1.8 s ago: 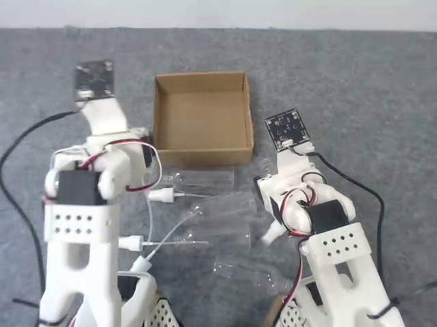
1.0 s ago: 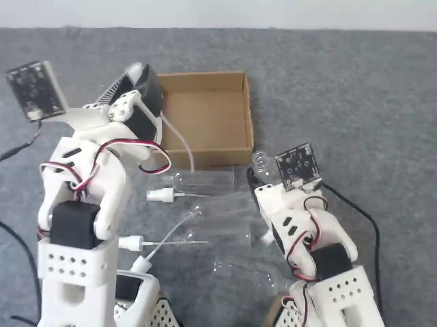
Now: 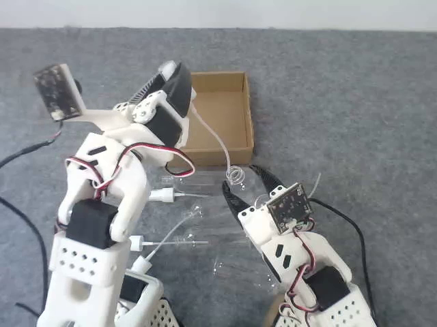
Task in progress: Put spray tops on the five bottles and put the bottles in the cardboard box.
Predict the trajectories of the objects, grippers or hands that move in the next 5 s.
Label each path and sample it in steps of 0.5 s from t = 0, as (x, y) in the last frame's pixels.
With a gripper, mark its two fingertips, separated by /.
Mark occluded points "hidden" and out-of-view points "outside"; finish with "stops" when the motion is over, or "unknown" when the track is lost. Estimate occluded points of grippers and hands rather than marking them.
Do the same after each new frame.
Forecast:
white spray top with tube: (186, 96) (201, 106) (209, 117) (225, 132) (241, 146) (254, 152) stops
clear plastic bottle: (250, 189) (250, 189) (250, 189) (253, 188) (256, 186) (263, 181) (267, 178) stops
left gripper: (164, 72)/(181, 62) (181, 80)/(198, 73) (191, 91)/(209, 85) (211, 105)/(230, 101) (231, 122)/(249, 121) (245, 131)/(264, 134) (246, 136)/(269, 143) (244, 144)/(273, 156) (240, 150)/(279, 169) (205, 126)/(247, 139) (198, 115)/(228, 120)
right gripper: (225, 181)/(251, 166) (225, 181)/(251, 166) (225, 181)/(251, 166) (227, 179)/(253, 164) (231, 177)/(257, 162) (239, 171)/(265, 158) (245, 167)/(270, 154) (246, 165)/(272, 153) (247, 165)/(273, 152) (244, 163)/(271, 151) (244, 163)/(270, 152)

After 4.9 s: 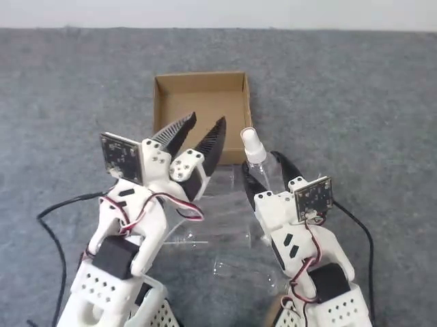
white spray top with tube: (255, 152) (250, 153) (245, 155) (249, 158) (253, 157) (253, 156) (253, 156) (246, 162) (256, 171) (264, 179) (263, 178)
clear plastic bottle: (266, 176) (263, 177) (259, 178) (261, 179) (262, 178) (263, 178) (263, 178) (255, 179) (255, 174) (256, 166) (255, 163)
left gripper: (195, 112)/(225, 117) (211, 124)/(240, 132) (228, 136)/(255, 147) (236, 147)/(261, 158) (247, 158)/(271, 174) (232, 158)/(259, 174) (192, 131)/(223, 141) (193, 113)/(222, 121) (231, 129)/(256, 140) (235, 135)/(260, 148) (201, 116)/(228, 124)
right gripper: (244, 162)/(271, 151) (240, 166)/(267, 153) (236, 169)/(262, 154) (237, 168)/(264, 153) (240, 166)/(267, 152) (242, 164)/(268, 152) (242, 164)/(268, 152) (232, 169)/(259, 155) (234, 169)/(261, 155) (240, 165)/(266, 152) (241, 164)/(266, 152)

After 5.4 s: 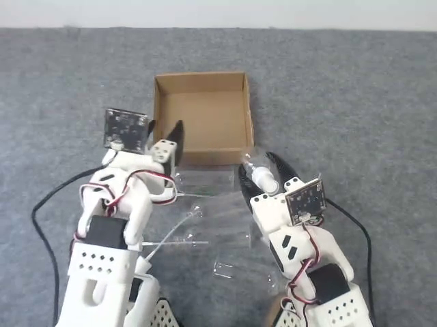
white spray top with tube: (263, 178) (263, 178) (263, 178) (268, 170) (270, 151) (243, 111) (217, 92) (199, 80) (192, 72) (176, 79) (160, 86)
clear plastic bottle: (255, 163) (255, 163) (255, 163) (260, 152) (263, 132) (242, 110) (219, 99) (204, 93) (197, 89) (182, 95) (168, 102)
left gripper: (154, 120)/(181, 120) (133, 133)/(158, 131) (112, 147)/(135, 141) (103, 152)/(123, 146) (103, 152)/(119, 147) stops
right gripper: (241, 164)/(266, 152) (241, 164)/(266, 152) (241, 165)/(266, 152) (244, 154)/(272, 140) (243, 133)/(275, 118) (222, 105)/(252, 92) (199, 93)/(230, 82) (184, 85)/(214, 76) (178, 81)/(207, 73) (162, 87)/(191, 79) (146, 93)/(175, 84)

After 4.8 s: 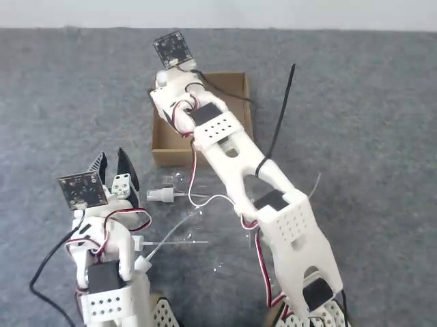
left gripper: (103, 152)/(119, 147) (103, 152)/(119, 147) (103, 152)/(119, 147) (103, 152)/(119, 147) (103, 152)/(119, 147) (103, 152)/(119, 147) (103, 152)/(119, 147) (99, 153)/(115, 148) (86, 156)/(102, 150) (83, 157)/(99, 150) (74, 159)/(90, 152)
right gripper: (151, 91)/(180, 83) (145, 93)/(175, 84) (147, 95)/(177, 86) (151, 100)/(180, 90) (154, 104)/(183, 94) (157, 109)/(189, 98) (160, 106)/(191, 93) (173, 112)/(206, 97) (200, 142)/(231, 123) (211, 171)/(237, 148) (206, 189)/(225, 163)

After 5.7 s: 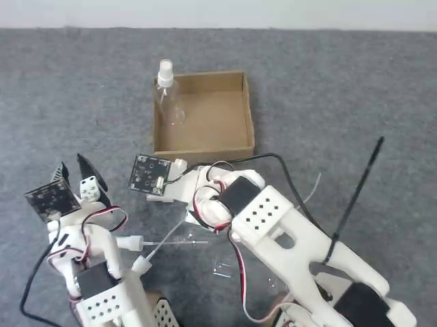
clear plastic bottle: hidden hidden (200, 181) (207, 180) (219, 179) (231, 177) (290, 187) (321, 213) (318, 233) (313, 236) (312, 237)
clear plastic bottle: hidden (225, 206) (225, 206) (225, 204) (227, 200) (228, 196) stops
white spray top with tube: (283, 222) (283, 222) (283, 222) (283, 222) (283, 222) (283, 222) (283, 222) (283, 222) (283, 222) (281, 225) (278, 230)
right gripper: (199, 214)/(208, 184) (192, 201)/(196, 172) (193, 196)/(194, 169) (200, 193)/(205, 168) (211, 191)/(221, 165) (222, 188)/(237, 163) (279, 197)/(300, 175) (311, 223)/(332, 203) (309, 244)/(327, 221) (305, 247)/(321, 224) (305, 249)/(320, 225)

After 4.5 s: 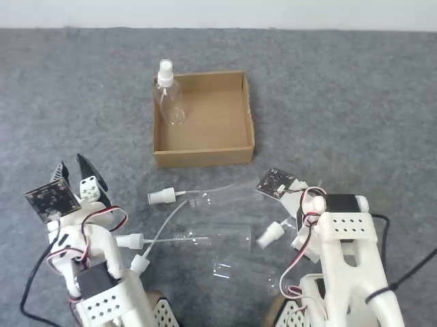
clear plastic bottle: (313, 236) (312, 237) (311, 235) (284, 209) (248, 195) (244, 191) (252, 182) (258, 172) (262, 165) stops
left gripper: (62, 161)/(78, 153) (62, 161)/(78, 153) (62, 161)/(78, 153) (62, 161)/(78, 153) (60, 161)/(76, 153) (64, 160)/(79, 152) (66, 161)/(80, 152) (64, 157)/(81, 149) (74, 156)/(94, 149) (94, 157)/(113, 154) (120, 174)/(139, 170)
right gripper: (305, 247)/(321, 224) (305, 249)/(320, 225) (304, 245)/(320, 222) (269, 219)/(294, 201) (231, 200)/(261, 186) (225, 195)/(258, 180) (233, 185)/(267, 173) (239, 174)/(272, 167) (244, 166)/(277, 163) stops

